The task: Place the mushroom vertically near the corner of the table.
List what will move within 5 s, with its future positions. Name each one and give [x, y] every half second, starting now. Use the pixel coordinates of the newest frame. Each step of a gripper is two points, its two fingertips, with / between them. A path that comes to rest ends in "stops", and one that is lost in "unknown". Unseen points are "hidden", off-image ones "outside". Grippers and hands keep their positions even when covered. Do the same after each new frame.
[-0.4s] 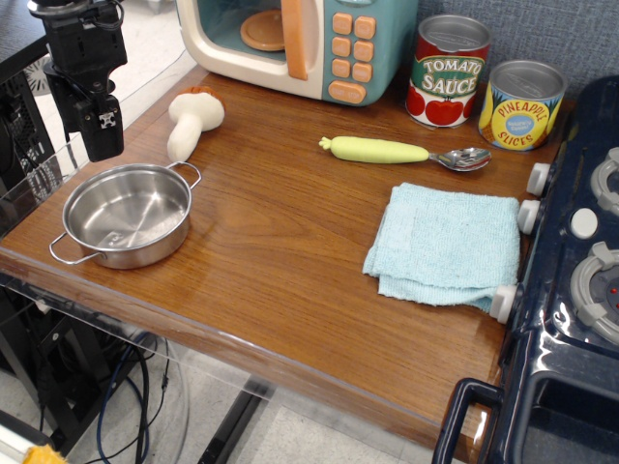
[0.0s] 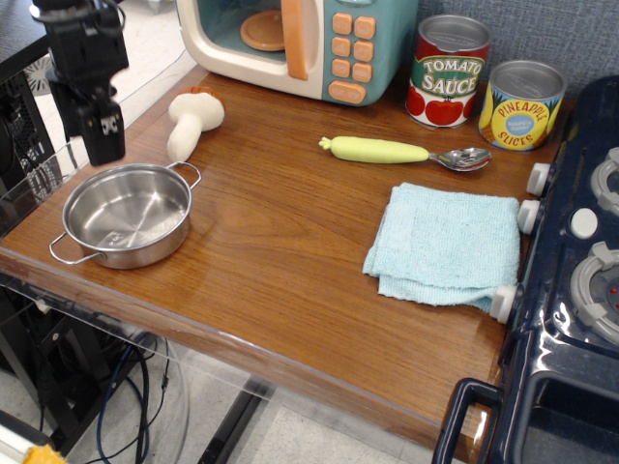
plush mushroom: [194, 119] [194, 119] [194, 119] [194, 119] [195, 122] [195, 118] [189, 119] [244, 126] [305, 208] [334, 307] [353, 334]
black robot gripper: [108, 162]/[100, 148] [139, 140]/[131, 127] [170, 117]/[163, 106] [189, 108]/[184, 98] [196, 120]/[194, 110] [196, 117]/[195, 109] [188, 117]/[188, 109] [242, 122]/[243, 112] [304, 198]/[309, 188] [322, 317]/[341, 300] [339, 345]/[362, 329]

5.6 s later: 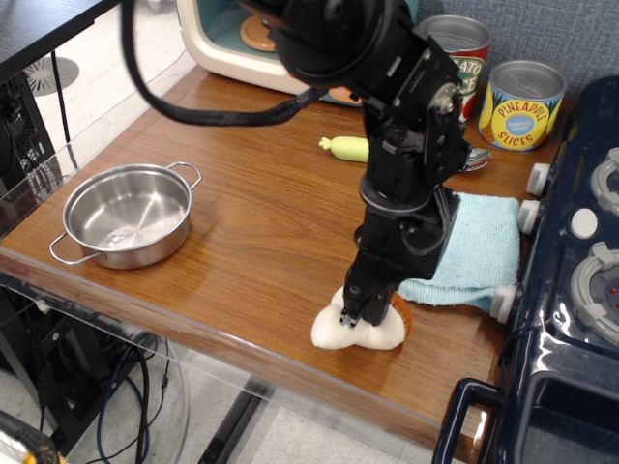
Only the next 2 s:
plush mushroom: [364, 321] [347, 316] [338, 308] stops
black robot gripper: [350, 325]/[373, 319] [340, 318]/[356, 307] [311, 276]/[328, 268] [291, 250]/[309, 242] [279, 234]/[297, 226]

